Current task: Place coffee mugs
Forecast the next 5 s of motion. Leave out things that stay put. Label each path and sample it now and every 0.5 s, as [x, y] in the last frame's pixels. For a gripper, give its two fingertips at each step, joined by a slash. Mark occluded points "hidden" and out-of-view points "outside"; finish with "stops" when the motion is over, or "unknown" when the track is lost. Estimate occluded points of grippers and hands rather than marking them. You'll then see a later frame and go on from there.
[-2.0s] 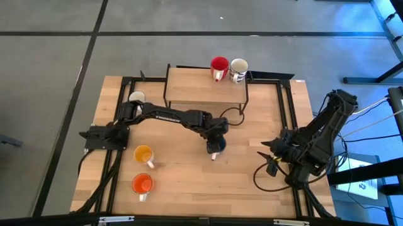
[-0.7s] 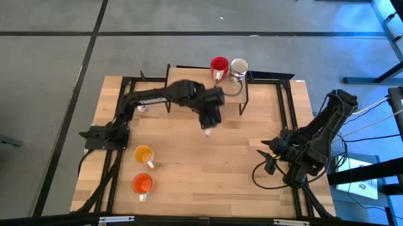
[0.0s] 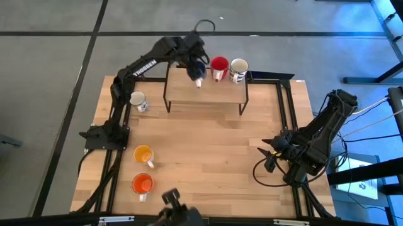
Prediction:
robot's left gripper: [195, 64]/[195, 64] [196, 62]/[196, 62] [197, 63]/[197, 64] [198, 62]/[199, 64] [199, 60]/[201, 63] [199, 59]/[201, 62] [198, 56]/[201, 60] [200, 57]/[202, 60] [183, 99]/[184, 104] [152, 91]/[155, 94] [138, 86]/[143, 89]

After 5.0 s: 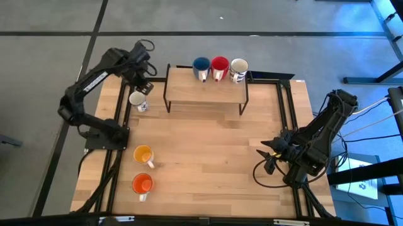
white patterned mug: [139, 102] [139, 102] [139, 102] [140, 103] [143, 101] [142, 103] [148, 116] [167, 136] [191, 151] [212, 156] [211, 155]
robot's left gripper: [138, 86]/[143, 89] [134, 90]/[139, 94] [137, 92]/[141, 96] [138, 93]/[140, 95] [139, 94]/[140, 95] [137, 96]/[137, 96] [144, 108]/[144, 108] [163, 127]/[163, 127] [188, 139]/[188, 139] [210, 144]/[210, 144] [208, 144]/[208, 145]

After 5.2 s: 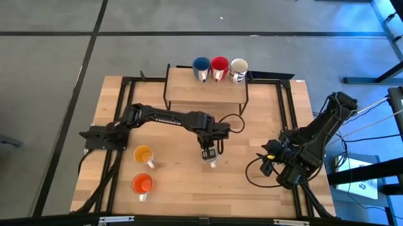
white patterned mug: [211, 155] [215, 153] [217, 152] [217, 152] [217, 150] [217, 146] [216, 142] [224, 124] [236, 102] [242, 92] [241, 89]
robot's left gripper: [209, 144]/[209, 145] [212, 143]/[213, 146] [214, 135]/[214, 141] [188, 134]/[186, 140] [168, 131]/[168, 136] [167, 130]/[167, 136] [167, 130]/[166, 136] [164, 123]/[164, 129] [164, 122]/[164, 128] [164, 121]/[164, 127] [164, 119]/[164, 124]
robot's right gripper: [257, 154]/[261, 147] [256, 154]/[261, 147] [250, 159]/[255, 151] [228, 170]/[234, 160] [220, 164]/[227, 157] [220, 160]/[222, 158] [220, 158]/[221, 157] [227, 131]/[229, 130] [238, 109]/[240, 109] [242, 101]/[244, 101] [241, 97]/[243, 97]

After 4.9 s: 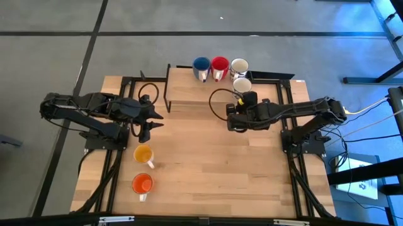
mug with yellow interior: [144, 156] [144, 156] [144, 156] [144, 156] [144, 156] [144, 156] [144, 156] [144, 156] [145, 157] [154, 156] [167, 154]
robot's left gripper: [164, 119]/[164, 124] [164, 119]/[164, 124] [164, 119]/[164, 124] [164, 119]/[164, 124] [163, 122]/[163, 127] [155, 135]/[155, 140] [141, 142]/[142, 147] [138, 144]/[140, 150] [142, 148]/[143, 151] [152, 149]/[152, 150] [169, 145]/[169, 145]
robot's right gripper: [241, 97]/[243, 97] [240, 97]/[242, 97] [237, 97]/[240, 97] [237, 98]/[245, 96] [231, 104]/[239, 101] [212, 140]/[218, 134] [207, 149]/[212, 143] [207, 149]/[212, 143] [207, 149]/[212, 143] [204, 156]/[210, 149] [203, 164]/[209, 158]

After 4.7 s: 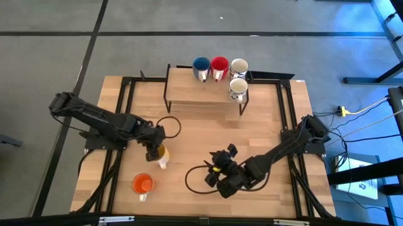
mug with yellow interior: [159, 154] [172, 154] [180, 153] [181, 152] [181, 151] [181, 151] [181, 151] [181, 150] [183, 148] [201, 123] [207, 110]
robot's left gripper: [159, 146]/[159, 147] [175, 145]/[175, 145] [182, 143]/[182, 144] [182, 143]/[183, 147] [174, 137]/[174, 141] [148, 129]/[147, 134] [142, 127]/[141, 132] stops
robot's right gripper: [204, 160]/[210, 153] [204, 168]/[210, 162] [206, 174]/[212, 168] [206, 174]/[212, 168] [203, 177]/[208, 170] [184, 170]/[190, 163] [185, 164]/[191, 158] [184, 159]/[189, 156] [188, 155]/[189, 155] [204, 134]/[206, 133] [210, 111]/[212, 111]

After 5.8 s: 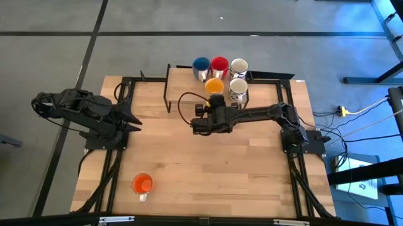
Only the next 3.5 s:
robot's left gripper: [143, 125]/[142, 130] [143, 125]/[142, 130] [143, 125]/[142, 130] [143, 125]/[142, 130] [143, 125]/[142, 130] [143, 126]/[142, 131] [146, 138]/[145, 143] [148, 166]/[147, 171]
robot's right gripper: [214, 99]/[216, 99] [215, 96]/[217, 96] [214, 96]/[218, 96] [213, 96]/[220, 96] [214, 94]/[223, 94] [200, 108]/[209, 104] [190, 170]/[196, 162] [197, 196]/[202, 188]

